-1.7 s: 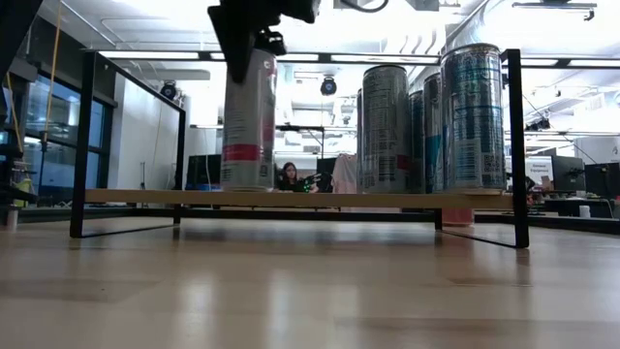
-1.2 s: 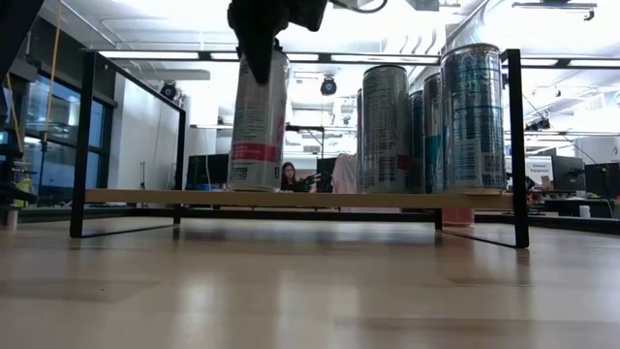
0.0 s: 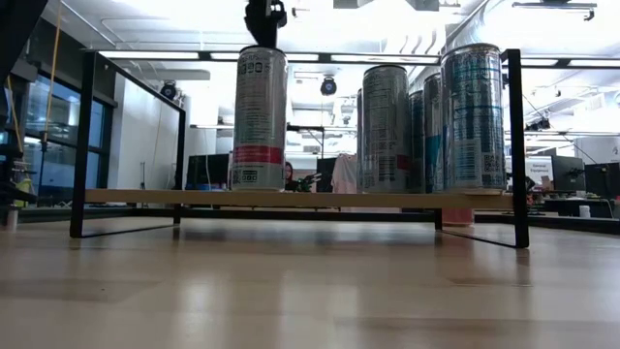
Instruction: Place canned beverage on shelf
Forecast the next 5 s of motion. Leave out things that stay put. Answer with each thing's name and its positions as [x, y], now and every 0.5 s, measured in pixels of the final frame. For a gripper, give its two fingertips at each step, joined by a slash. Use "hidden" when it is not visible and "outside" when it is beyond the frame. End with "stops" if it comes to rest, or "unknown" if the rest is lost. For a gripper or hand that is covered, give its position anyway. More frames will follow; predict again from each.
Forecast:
silver Celsius can with pink stripe: [260, 119] [260, 119] [260, 119] [260, 119] [262, 121] [264, 124] [266, 125] [270, 121] [281, 107] [312, 114] [342, 114]
robot's left gripper: [269, 58]/[262, 22] [281, 44]/[254, 13] [288, 37]/[261, 6] [285, 55]/[257, 38] [286, 64]/[263, 53] [295, 81]/[255, 73] [292, 87]/[260, 83] [282, 87]/[271, 81] [277, 76]/[281, 65] [310, 70]/[319, 56] [341, 77]/[350, 64]

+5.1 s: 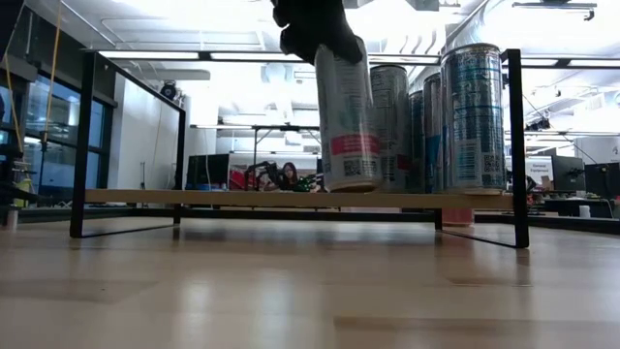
silver Celsius can with pink stripe: [348, 114] [345, 115] [343, 116] [343, 116] [343, 116] [343, 116] [343, 116] [357, 117] [375, 117] [386, 117] [401, 117]
robot's left gripper: [342, 78]/[351, 65] [344, 75]/[348, 64] [350, 70]/[354, 57] outside [288, 25]/outside [300, 84]/[299, 63] [309, 130]/[309, 130] [328, 140]/[328, 140] [339, 124]/[339, 124] [354, 107]/[354, 107] [365, 111]/[365, 111]

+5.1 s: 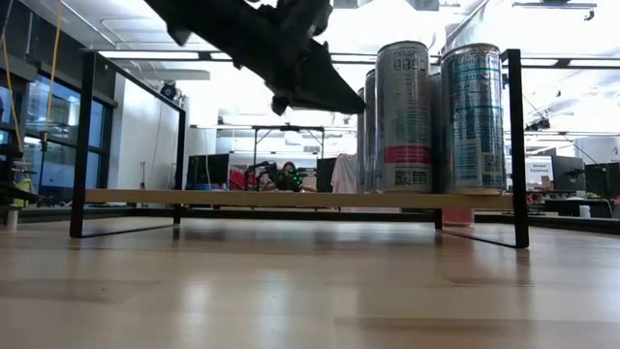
robot's left gripper: [361, 108]/[361, 108] outside outside outside outside outside outside stops

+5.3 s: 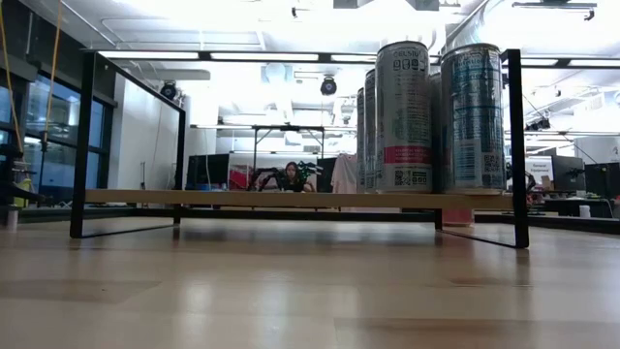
red Fanta can: hidden hidden hidden hidden hidden hidden hidden hidden [310, 110] [326, 131] [328, 132]
robot's right gripper: outside outside outside outside outside outside outside/[298, 15] [294, 81]/[314, 97] [311, 97]/[335, 110] [309, 107]/[335, 119] [315, 109]/[327, 120]

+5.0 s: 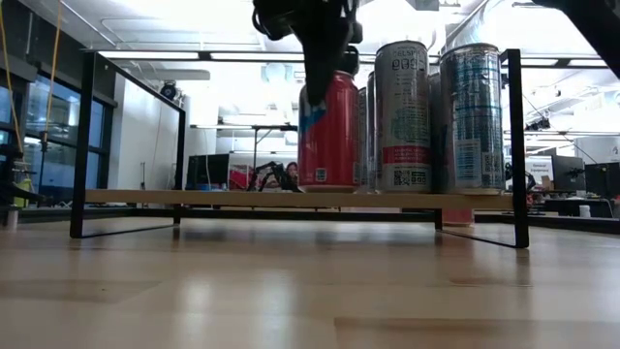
robot's right gripper: [315, 109]/[327, 120] [317, 109]/[315, 119] [295, 107]/[293, 116] [281, 86]/[270, 94] [304, 38]/[279, 59] [267, 21]/[256, 48] [235, 9]/[240, 41] [263, 46]/[268, 62] [306, 37]/[285, 64] [337, 53]/[308, 76] [336, 86]/[307, 103]

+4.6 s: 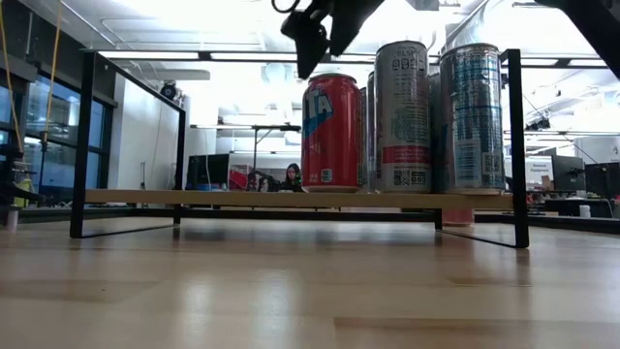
red Fanta can: [331, 134] [331, 134] [328, 135] [318, 139] [321, 144] [322, 148] stops
robot's right gripper: [334, 58]/[305, 79] [340, 90]/[310, 107] [337, 107]/[310, 122] [305, 118]/[313, 127] [301, 130]/[327, 137] [302, 131]/[332, 138] [294, 129]/[327, 138] [294, 128]/[325, 138] [292, 129]/[329, 137] [289, 117]/[327, 130] [262, 106]/[299, 124]

